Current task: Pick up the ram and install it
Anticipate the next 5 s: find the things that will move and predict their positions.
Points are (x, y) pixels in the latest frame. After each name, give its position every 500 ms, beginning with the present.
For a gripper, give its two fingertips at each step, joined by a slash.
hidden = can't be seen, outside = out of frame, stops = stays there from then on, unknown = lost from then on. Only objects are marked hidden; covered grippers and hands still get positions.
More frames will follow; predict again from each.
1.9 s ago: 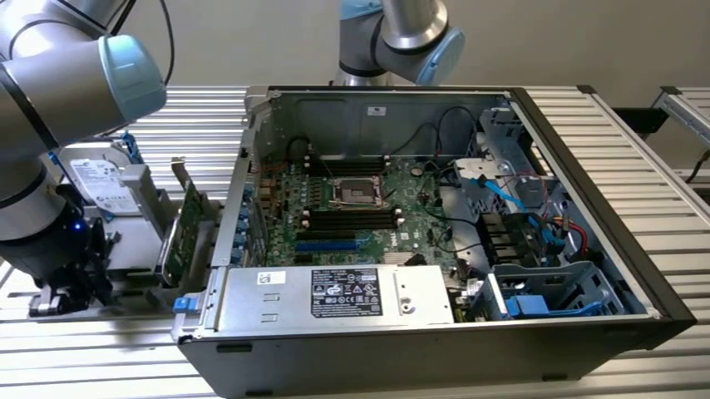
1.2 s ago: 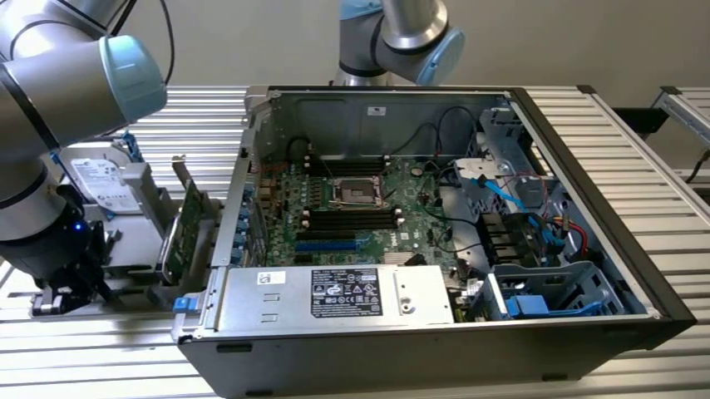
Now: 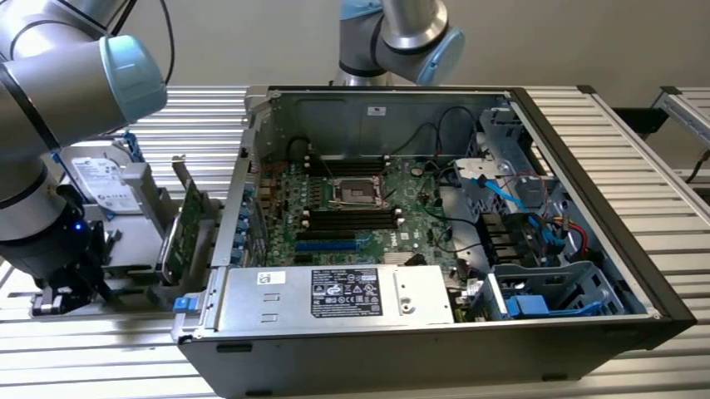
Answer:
green RAM stick: (95, 294) (93, 291) (87, 287) (78, 280) (72, 272) (68, 263) (73, 254) (79, 245) (84, 236) (94, 227) (104, 218)
gripper: (102, 297)/(101, 300) (101, 295)/(100, 298) (96, 291)/(95, 293) (88, 282)/(86, 285) (79, 273)/(77, 276) (72, 263)/(70, 266) (75, 255)/(74, 258) (83, 247)/(82, 250) (92, 238)/(91, 241) (101, 230)/(100, 232) (112, 220)/(111, 223)

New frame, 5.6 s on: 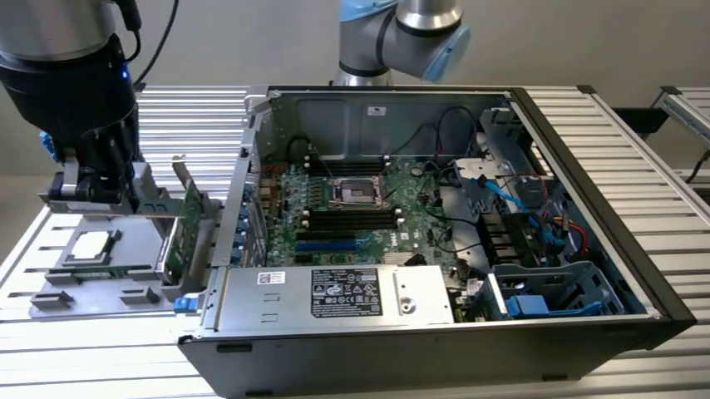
green RAM stick: (115, 207) (131, 198) (148, 189) (164, 180) (180, 171) (201, 167) (226, 164) (239, 156) (250, 148) (265, 143) (280, 138)
gripper: (125, 209)/(124, 211) (136, 198)/(135, 201) (149, 187)/(148, 190) (167, 180)/(166, 182) (188, 173)/(188, 176) (211, 169)/(211, 172) (234, 166)/(234, 168) (248, 160)/(248, 162) (259, 150)/(258, 153) (273, 143)/(273, 146) (288, 139)/(288, 141)

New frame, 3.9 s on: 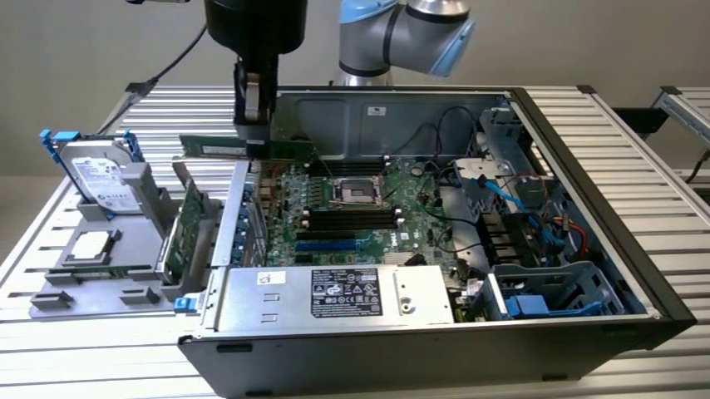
green RAM stick: (247, 149) (262, 144) (277, 139) (291, 135) (303, 135) (315, 135) (327, 135) (336, 136) (343, 137) (346, 137) (350, 139)
gripper: (256, 152)/(256, 154) (270, 145)/(270, 147) (284, 139)/(284, 142) (298, 138)/(298, 140) (310, 137)/(310, 139) (320, 137)/(321, 139) (333, 137)/(333, 139) (345, 137)/(345, 139) (349, 138)/(350, 140) (352, 138)/(353, 140) (357, 139)/(357, 141)

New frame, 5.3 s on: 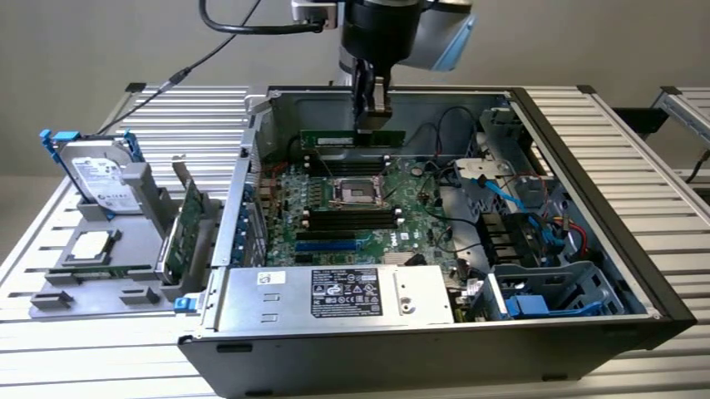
green RAM stick: (353, 140) (354, 143) (354, 145) (354, 145) (354, 145) (353, 147) (353, 149) (352, 152) (351, 154) (351, 159) (352, 164)
gripper: (359, 140)/(359, 142) (360, 143)/(360, 145) (360, 146)/(361, 148) (361, 146)/(361, 147) (361, 146)/(361, 147) (361, 146)/(361, 147) (361, 146)/(361, 147) (360, 148)/(360, 149) (357, 153)/(357, 154) (357, 158)/(357, 160) (358, 163)/(358, 165)

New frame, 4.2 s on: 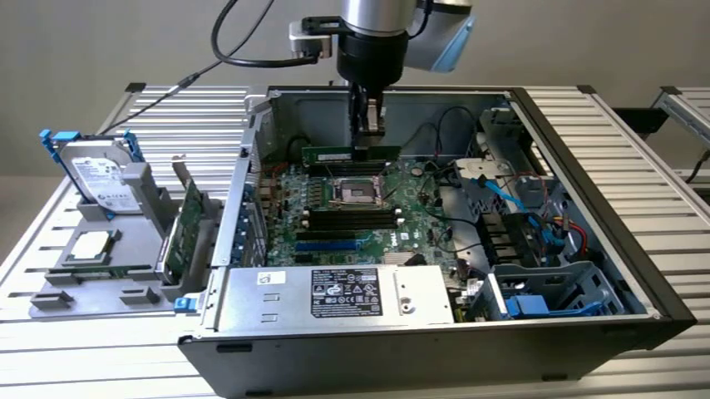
green RAM stick: (351, 155) (351, 161) (352, 167) (353, 173) (354, 178) (354, 183) (354, 188) (353, 193) (353, 198) (353, 202) (353, 204)
gripper: (357, 155)/(357, 156) (357, 160)/(357, 161) (359, 166)/(359, 168) (359, 174)/(359, 176) (359, 180)/(359, 182) (359, 185)/(359, 186) (358, 189)/(359, 191) (358, 193)/(359, 195) (358, 198)/(358, 199) (358, 202)/(358, 204) (358, 204)/(358, 206)

